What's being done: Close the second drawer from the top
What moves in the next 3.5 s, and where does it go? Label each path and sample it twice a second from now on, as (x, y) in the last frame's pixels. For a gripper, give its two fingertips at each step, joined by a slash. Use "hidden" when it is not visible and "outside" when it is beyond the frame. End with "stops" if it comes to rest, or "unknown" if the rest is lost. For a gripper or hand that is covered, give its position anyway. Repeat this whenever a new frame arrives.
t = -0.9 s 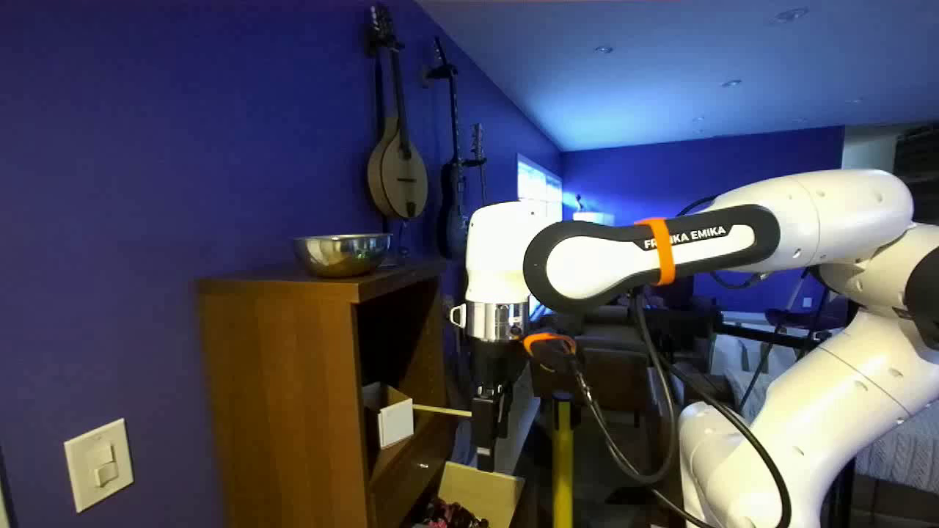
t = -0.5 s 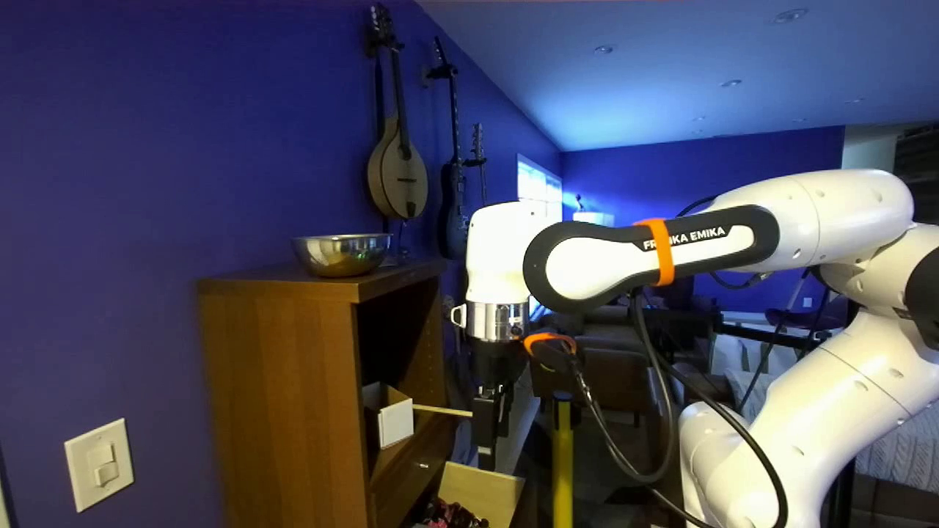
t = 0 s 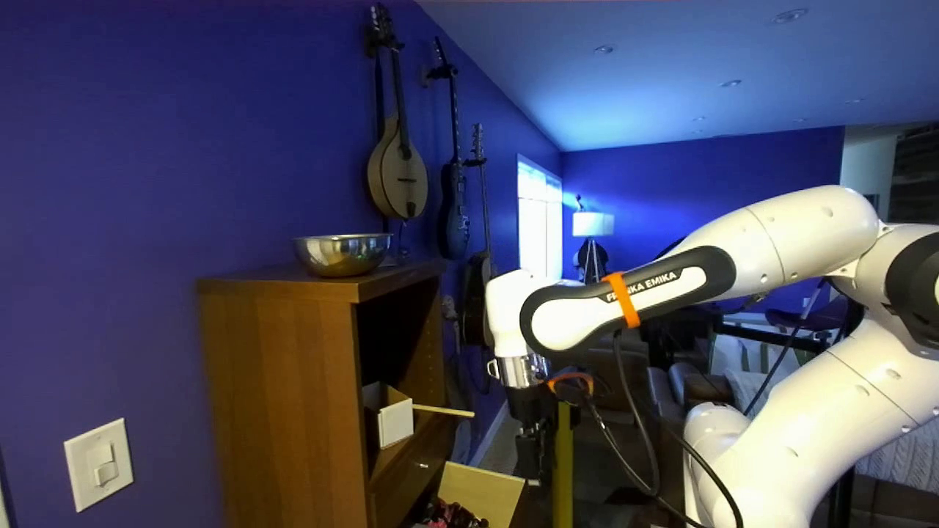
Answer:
wooden drawer: (464, 510) (464, 510) (464, 510) (464, 510) (463, 510) (461, 510) (444, 509) (425, 510)
gripper: (549, 465)/(537, 493) (580, 478)/(569, 499) (576, 475)/(565, 497) (540, 497)/(521, 522) outside (515, 521)/outside (474, 509)/outside (455, 504)/outside

